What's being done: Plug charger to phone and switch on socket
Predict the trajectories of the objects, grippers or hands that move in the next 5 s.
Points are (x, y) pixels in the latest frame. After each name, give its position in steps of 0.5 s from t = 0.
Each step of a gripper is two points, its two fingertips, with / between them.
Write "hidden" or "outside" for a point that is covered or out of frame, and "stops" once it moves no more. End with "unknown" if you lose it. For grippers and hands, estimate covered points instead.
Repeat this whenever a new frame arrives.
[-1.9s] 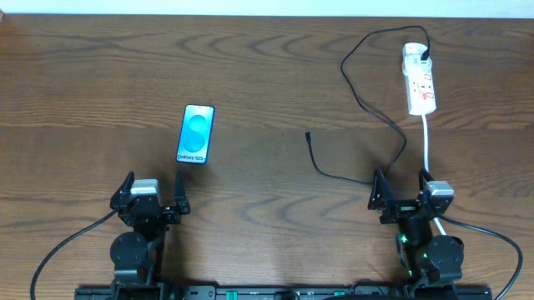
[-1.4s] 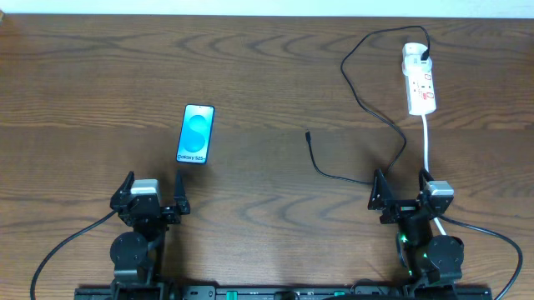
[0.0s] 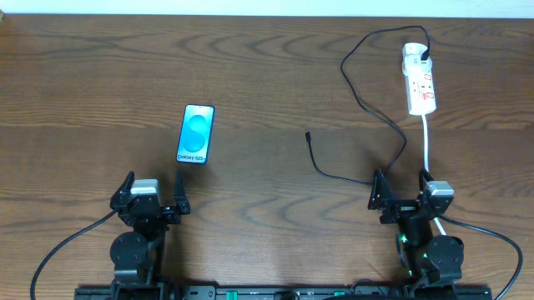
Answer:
robot's left gripper: (135, 172)/(178, 172) (135, 172)/(178, 172) (135, 172)/(178, 172) (135, 172)/(178, 172) (135, 172)/(178, 172) (136, 172)/(179, 171) (136, 171)/(179, 171) (133, 165)/(177, 165) (131, 138)/(178, 139) (133, 123)/(179, 125) (132, 104)/(180, 105)
robot's right gripper: (377, 171)/(418, 170) (377, 171)/(418, 170) (377, 171)/(418, 170) (377, 171)/(418, 170) (377, 171)/(418, 170) (377, 171)/(418, 170) (377, 171)/(418, 170) (375, 172)/(416, 170) (371, 175)/(414, 167) (377, 156)/(423, 150) (374, 139)/(422, 134)

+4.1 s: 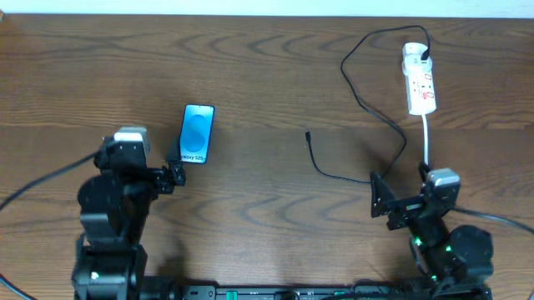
robot's left gripper: (132, 134)/(179, 137) (132, 120)/(179, 122) (136, 104)/(182, 105) (146, 104)/(189, 103) (160, 107)/(199, 106) (174, 113)/(210, 113) (179, 125)/(213, 125) (181, 136)/(214, 135) (182, 137)/(215, 137) (186, 137)/(211, 136) (186, 132)/(213, 132)
robot's right gripper: (373, 172)/(417, 164) (377, 152)/(424, 146) (372, 134)/(419, 126) (363, 128)/(407, 117) (361, 129)/(404, 118) (356, 130)/(398, 122) stops

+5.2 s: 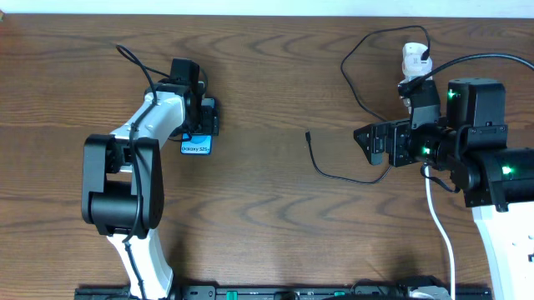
blue-screen smartphone: (199, 126) (198, 126) (198, 126) (198, 127) (199, 127) (198, 120) (205, 111) (221, 106) (227, 105) (229, 105) (231, 106)
robot's left gripper: (185, 129)/(214, 128) (184, 127)/(219, 127) (185, 124)/(218, 124) (188, 125)/(213, 125) (188, 127)/(214, 127) (183, 114)/(210, 106) (199, 117)/(215, 92) (226, 121)/(231, 91) (234, 119)/(236, 88) (240, 122)/(242, 90) (240, 122)/(242, 90)
robot's right gripper: (356, 134)/(397, 126) (356, 135)/(397, 127) (356, 137)/(397, 129) (356, 134)/(397, 127) (356, 133)/(397, 126) (355, 130)/(397, 123) (345, 110)/(378, 116) (291, 105)/(318, 106) (263, 102)/(289, 104) (245, 107)/(269, 110) (239, 106)/(257, 108)

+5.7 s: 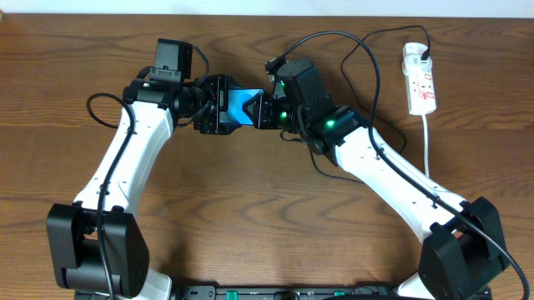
blue-screen smartphone: (233, 107) (232, 106) (232, 105) (246, 98) (264, 90) (278, 85) (295, 76) (304, 73) (310, 74) (312, 72) (301, 61)
robot's left gripper: (240, 122)/(242, 90) (240, 122)/(242, 90) (240, 121)/(241, 90) (240, 118)/(243, 86) (244, 101)/(252, 77) (243, 96)/(254, 73) (248, 75)/(264, 56) (254, 66)/(270, 48) (253, 66)/(269, 45) (252, 66)/(268, 45) (253, 61)/(268, 39)
robot's right gripper: (244, 108)/(250, 108) (248, 107)/(248, 107) (248, 105)/(248, 105) (251, 103)/(251, 103) (268, 92)/(268, 92) (279, 91)/(279, 91) (309, 80)/(309, 80) (306, 63)/(306, 63) (316, 79)/(316, 79) (322, 79)/(322, 79) (316, 66)/(316, 66)

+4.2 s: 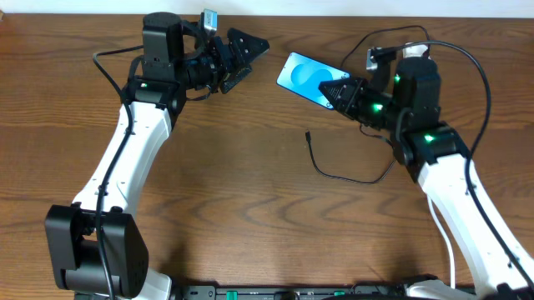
blue-screen smartphone: (314, 81) (311, 66) (295, 58) (278, 51) (266, 46) (262, 45) (259, 43) (257, 42) (256, 41) (242, 43) (236, 43)
robot's left gripper: (252, 66)/(268, 45) (252, 66)/(268, 44) (254, 57)/(268, 36) (254, 54)/(268, 33) (252, 48)/(264, 30) (248, 44)/(259, 29) (251, 39)/(260, 27) (251, 34)/(255, 29) (251, 30)/(252, 28) (241, 32)/(242, 31) (233, 32)/(234, 31)
robot's right gripper: (321, 86)/(321, 86) (320, 74)/(320, 74) (315, 60)/(315, 60) (287, 50)/(287, 50) (273, 55)/(273, 55) (267, 56)/(267, 56) (265, 55)/(265, 55) (265, 54)/(265, 54) (265, 54)/(265, 54) (255, 54)/(255, 73) (288, 55)/(294, 71)

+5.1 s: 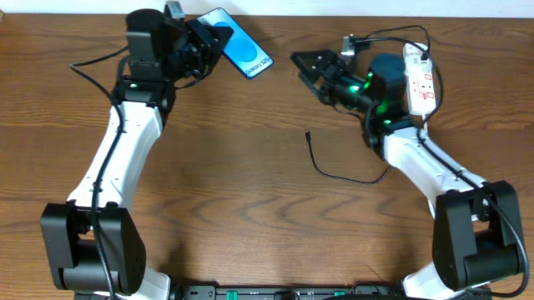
blue-screen smartphone: (235, 43) (235, 48) (239, 74) (239, 75) (239, 76) (239, 76) (239, 76) (239, 76) (239, 77) (238, 73) (238, 66)
robot's left gripper: (229, 32)/(229, 31) (232, 40)/(232, 39) (237, 67)/(237, 65) (237, 67)/(238, 66) (237, 67)/(238, 66) (237, 67)/(238, 66) (237, 67)/(238, 66) (237, 67)/(238, 66) (237, 67)/(238, 66) (236, 66)/(237, 64) (240, 48)/(240, 47)
robot's right gripper: (296, 60)/(303, 74) (306, 95)/(319, 105) (314, 111)/(325, 112) (311, 128)/(319, 128) (308, 133)/(314, 133) (304, 139)/(310, 139) (305, 143)/(311, 143) (308, 144)/(308, 144) (302, 139)/(302, 139) (297, 133)/(297, 133) (288, 135)/(288, 135)

